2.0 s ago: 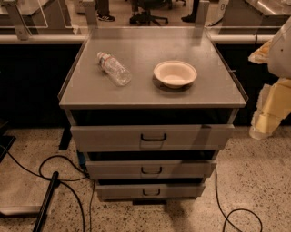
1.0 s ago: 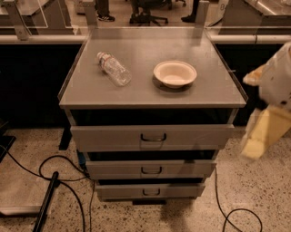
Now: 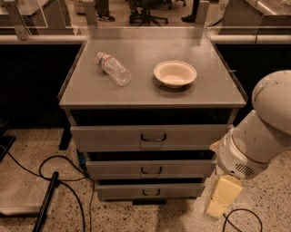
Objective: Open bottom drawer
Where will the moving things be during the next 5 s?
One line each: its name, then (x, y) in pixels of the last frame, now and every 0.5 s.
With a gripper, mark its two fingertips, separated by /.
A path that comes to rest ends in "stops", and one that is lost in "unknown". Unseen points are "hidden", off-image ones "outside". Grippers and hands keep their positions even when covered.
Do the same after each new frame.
robot gripper with yellow fingers: (211, 147)/(211, 217) (208, 165)/(206, 228) (206, 181)/(200, 230) (202, 183)/(194, 230) (198, 186)/(189, 230) (195, 187)/(185, 230) (191, 191)/(181, 230) (186, 196)/(175, 230) (183, 198)/(172, 230) (180, 197)/(168, 230) (178, 193)/(166, 230)

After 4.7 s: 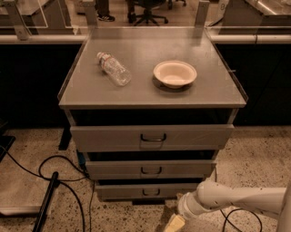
robot gripper with yellow fingers: (178, 195)/(166, 230) (177, 192)/(166, 230) (177, 191)/(165, 230) (180, 191)/(166, 228) (181, 190)/(166, 225) (181, 188)/(166, 223) (177, 186)/(162, 220) (173, 183)/(159, 216) (173, 182)/(159, 215) stops

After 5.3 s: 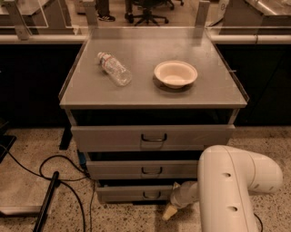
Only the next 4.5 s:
gray drawer with black handle: (151, 193) (151, 201) (151, 202) (151, 205) (151, 208) (151, 210) (151, 212) (151, 212) (151, 213) (151, 214)
robot gripper with yellow fingers: (176, 183)/(165, 219) (180, 194)/(168, 229) (180, 194)/(168, 229) (182, 202)/(170, 230) (183, 210)/(173, 230) (185, 216)/(175, 230) (187, 219)/(177, 230) (187, 218)/(177, 230) (189, 221)/(179, 230) (190, 224)/(180, 230)

